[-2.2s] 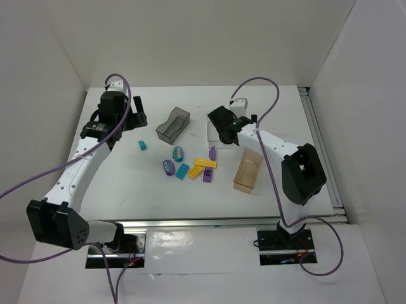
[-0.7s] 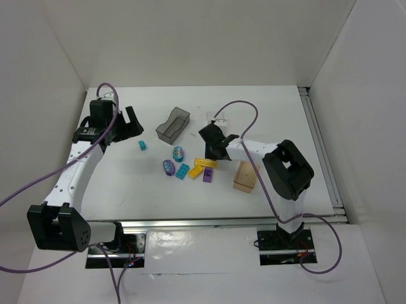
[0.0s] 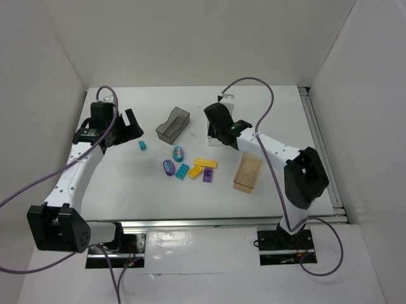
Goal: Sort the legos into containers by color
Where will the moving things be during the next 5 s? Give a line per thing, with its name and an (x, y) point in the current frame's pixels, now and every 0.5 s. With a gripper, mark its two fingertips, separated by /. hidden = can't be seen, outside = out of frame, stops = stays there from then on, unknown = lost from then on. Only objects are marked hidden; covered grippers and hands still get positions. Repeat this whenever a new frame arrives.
small teal brick: (142, 145) (142, 145) (142, 145) (142, 145) (149, 136) (168, 120) (176, 126) (171, 126) hidden hidden (171, 126)
teal oval printed brick: (178, 153) (178, 153) (178, 153) (178, 153) (178, 153) (178, 153) (178, 153) (178, 153) hidden hidden (174, 121)
robot's left gripper: (120, 139)/(140, 132) (122, 146)/(141, 139) (129, 155)/(144, 148) (136, 151)/(144, 148) (142, 140)/(145, 138) (160, 124)/(172, 120) (148, 116)/(165, 110) (113, 123)/(130, 114) (114, 132)/(131, 122) (128, 163)/(145, 154) (137, 169)/(154, 161)
robot's right gripper: (213, 129)/(218, 130) (213, 120)/(222, 121) (211, 116)/(229, 119) (206, 128)/(227, 130) (216, 135)/(237, 138) (217, 154)/(238, 154) (187, 156)/(208, 154) (168, 154)/(186, 151) (171, 153)/(181, 152) (165, 127)/(175, 126) (170, 121)/(189, 121)

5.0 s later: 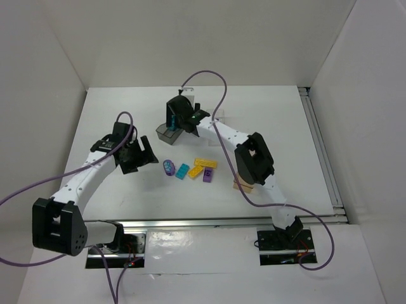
purple oval printed brick: (169, 167) (169, 167) (174, 159) (194, 136) (214, 124) (216, 132) stops
rectangular teal brick: (182, 171) (182, 171) (182, 171) (182, 171) (182, 171) (182, 171) (182, 171) (182, 170) hidden hidden (188, 161)
purple sloped brick: (207, 175) (207, 175) (207, 175) (207, 175) (207, 175) (207, 175) hidden hidden (211, 175) (213, 175) (216, 175)
robot's left gripper: (138, 170)/(156, 162) (162, 171)/(177, 167) (166, 167)/(173, 164) (195, 128)/(202, 126) (207, 123)/(222, 121) (188, 105)/(207, 102) (155, 125)/(174, 120) (147, 123)/(166, 118) (145, 124)/(164, 119) stops
robot's right gripper: (171, 121)/(190, 122) (202, 114)/(224, 117) (226, 124)/(248, 128) (234, 133)/(255, 137) (234, 158)/(255, 163) (198, 177)/(218, 175) (180, 179)/(194, 178) (180, 178)/(198, 178) (185, 171)/(202, 173) (189, 172)/(209, 173) (187, 172)/(201, 172)

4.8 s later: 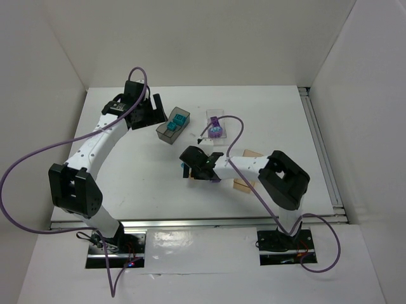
rectangular teal brick: (188, 161) hidden (188, 161) (188, 161) (188, 161) (188, 161) (176, 134) (172, 127) (174, 130) stops
short yellow brick: (194, 173) (193, 172) hidden hidden (248, 170) stops
long yellow brick: hidden hidden hidden (207, 160) (207, 160) (207, 160) (207, 160) (207, 160) (207, 160) (211, 156) (221, 139)
robot's left gripper: (146, 125)/(164, 120) (146, 126)/(164, 121) (147, 127)/(166, 122) (165, 152)/(185, 151) (174, 162)/(192, 165) (186, 159)/(191, 160) (174, 132)/(179, 132) (160, 124)/(170, 124) (155, 117)/(172, 117) (141, 108)/(160, 106) (147, 118)/(166, 117)
robot's right gripper: (189, 173)/(207, 174) (189, 171)/(198, 171) (206, 158)/(214, 159) (250, 167)/(257, 170) (244, 161)/(262, 167) (249, 155)/(267, 162) (225, 153)/(244, 152) (203, 159)/(220, 151) (199, 164)/(213, 155) (205, 158)/(211, 155) (215, 136)/(223, 135)

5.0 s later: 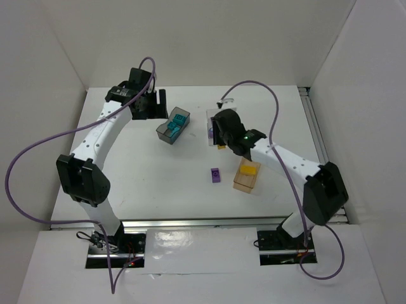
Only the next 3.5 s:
long yellow brick: (221, 139) (243, 163) (245, 168) (244, 175) stops
purple sloped brick: (216, 175) (216, 175) (216, 175) (216, 175) (213, 171) (211, 127) (214, 125) (217, 130)
robot's left gripper: (147, 118)/(166, 117) (188, 142)/(205, 146) (199, 160)/(217, 163) (207, 173)/(221, 175) (210, 171)/(216, 171) (207, 118)/(213, 118) (205, 123)/(223, 123) (176, 95)/(198, 95)
robot's right gripper: (215, 136)/(223, 135) (245, 159)/(252, 161) (246, 163)/(253, 165) (244, 161)/(261, 167) (245, 158)/(262, 164) (248, 154)/(265, 160) (251, 149)/(271, 156) (260, 149)/(281, 158)

